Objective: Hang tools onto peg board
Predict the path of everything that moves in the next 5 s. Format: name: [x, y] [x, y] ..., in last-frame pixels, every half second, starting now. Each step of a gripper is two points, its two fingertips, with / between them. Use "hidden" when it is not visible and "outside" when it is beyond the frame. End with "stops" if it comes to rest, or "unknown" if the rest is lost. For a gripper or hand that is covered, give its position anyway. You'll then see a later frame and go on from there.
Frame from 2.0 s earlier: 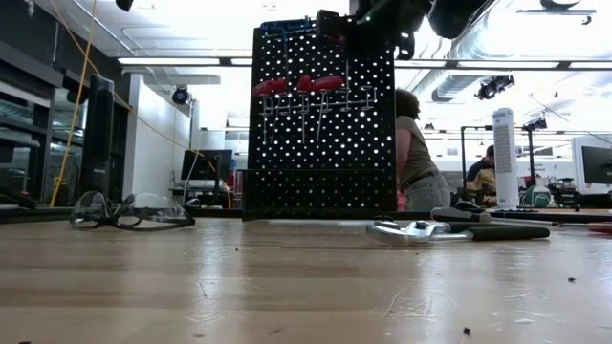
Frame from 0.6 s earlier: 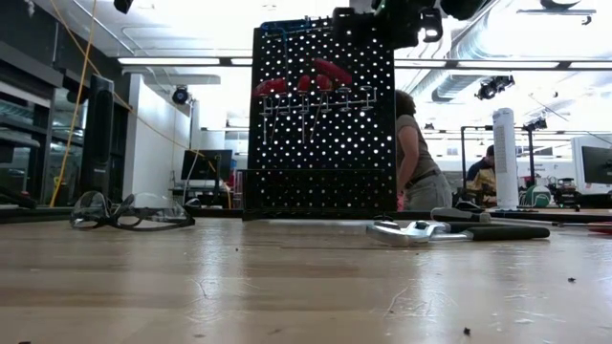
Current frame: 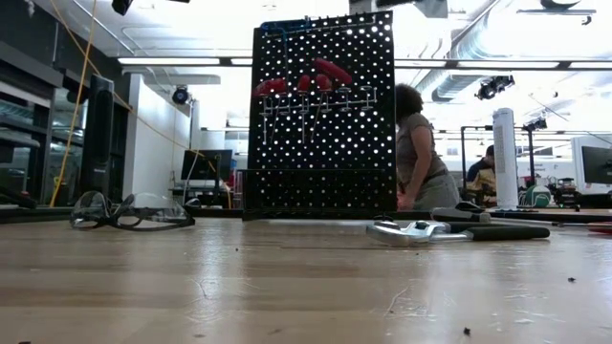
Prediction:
red T-handle hex key: [331, 82] [331, 82] [331, 83] [330, 83] [330, 83] [330, 83] [334, 84] [339, 87] [342, 90] stops
robot's left gripper: outside outside outside outside [183, 0]/[183, 0] [184, 0]/[184, 0] [183, 2]/[183, 2] [182, 4]/[182, 4] [179, 9]/[179, 9] stops
robot's right gripper: outside/[371, 4] [321, 68]/[322, 68] [331, 87]/[331, 87] [330, 27]/[330, 27] [323, 28]/[330, 33] [310, 60]/[332, 51] [321, 77]/[341, 63] [333, 79]/[337, 76] [325, 35]/[325, 35] [331, 22]/[339, 25] [331, 97]/[359, 95]

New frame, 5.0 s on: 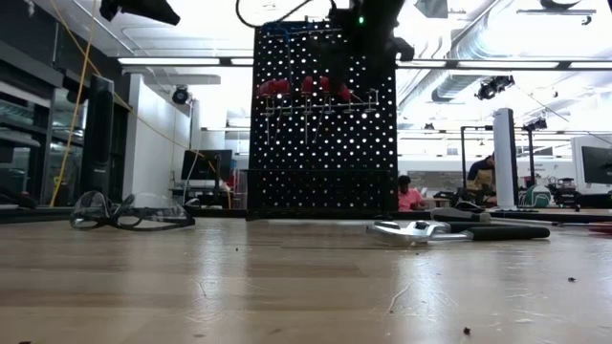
red T-handle hex key: [344, 92] [346, 92] [351, 94] [353, 87] [348, 79] [345, 78] [344, 78] [344, 78] [343, 75] [343, 59] [342, 48]
black pegboard with basket: [323, 119] [323, 119] [323, 119] [316, 117] [296, 110] [287, 105] [288, 103] [288, 103] [285, 103] stops
robot's left gripper: [176, 13]/[176, 13] [176, 13]/[176, 13] [176, 14]/[176, 14] [175, 14]/[175, 14] [176, 21]/[176, 21] [208, 37]/[208, 37] [185, 20]/[185, 20] outside outside [244, 22]/[244, 22] [245, 24]/[245, 24]
robot's right gripper: [331, 97]/[359, 95] [326, 103]/[353, 102] [334, 104]/[353, 103] [343, 98]/[348, 97] [337, 85]/[341, 85] [334, 83]/[337, 83] [336, 84]/[339, 84] [336, 85]/[339, 85] [335, 83]/[338, 83] [341, 70]/[345, 70] [343, 59]/[346, 59]

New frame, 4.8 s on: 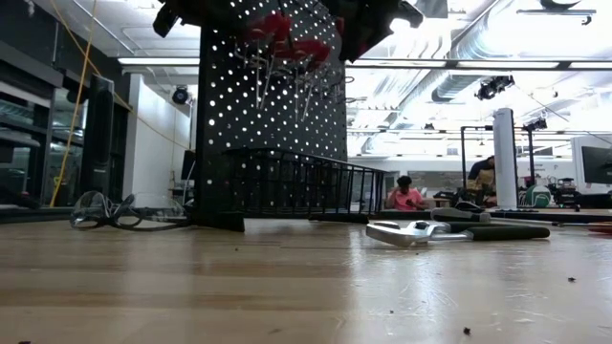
robot's left gripper: [244, 23]/[244, 23] [245, 25]/[245, 25] [241, 31]/[241, 31] [230, 18]/[230, 18] outside outside outside outside outside outside outside
robot's right gripper: [343, 62]/[346, 62] [347, 52]/[350, 53] [380, 34]/[382, 35] [410, 12]/[411, 15] outside outside outside outside outside outside outside

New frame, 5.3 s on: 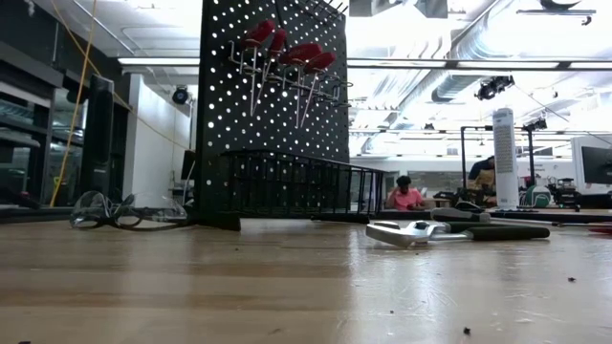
red T-handle hex key: hidden hidden hidden hidden hidden hidden hidden [381, 31] [368, 38] [347, 50] [333, 65]
robot's right gripper: outside outside outside outside outside outside outside [370, 3]/[372, 8] [350, 12]/[353, 16] [335, 26]/[337, 29] [327, 50]/[330, 52]

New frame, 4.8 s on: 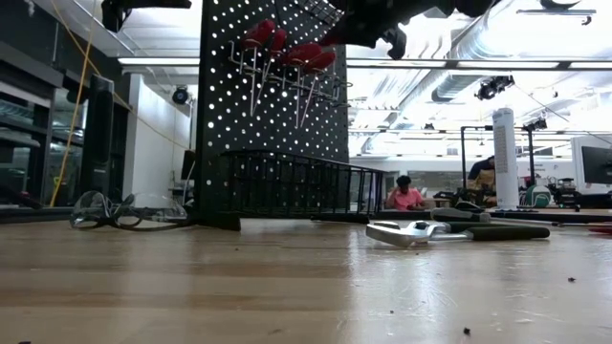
red T-handle hex key: [334, 57] [333, 76] [332, 88] stops
robot's left gripper: outside outside [186, 1]/outside [181, 10]/outside [181, 10]/outside [181, 13]/outside [181, 14]/outside [181, 14]/outside [181, 16]/[185, 1] [183, 19]/[187, 5] [182, 25]/[186, 12]
robot's right gripper: [329, 39]/[332, 42] [322, 50]/[338, 60] [342, 41]/[362, 51] [408, 78]/[426, 99] [554, 194]/[609, 189] [568, 218]/outside [588, 236]/outside [508, 236]/[557, 233] [582, 235]/outside [589, 239]/outside [587, 243]/outside

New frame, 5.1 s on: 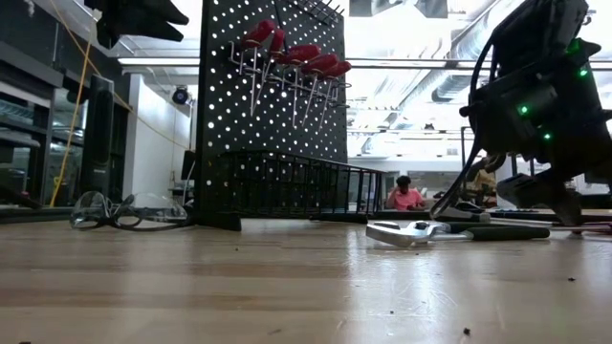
red T-handle hex key: [593, 227] [587, 227] [585, 227] [585, 227] [580, 227] [576, 227] [576, 227] [558, 229] [555, 231] [562, 232] [567, 232]
black ribbed-handle tool: [602, 227] [586, 227] [590, 227] [600, 227] [600, 227] [600, 227] [600, 227] [605, 229] stops
robot's left gripper: [181, 26]/[185, 13] [180, 27]/[184, 14] [183, 26]/[187, 12] [186, 28]/[190, 15] [188, 33]/[193, 20] [188, 33]/[193, 21] [189, 32]/[194, 20] [188, 33]/[193, 21] [188, 35]/[192, 23] stops
robot's right gripper: [589, 243]/outside [511, 219]/[561, 215] [512, 223]/[561, 224] [558, 207]/[610, 201] [551, 236]/[605, 235] [438, 203]/[481, 216] [544, 213]/[594, 205] [506, 231]/[555, 230] [497, 226]/[541, 236] [534, 223]/[539, 227] [561, 264]/[558, 260]

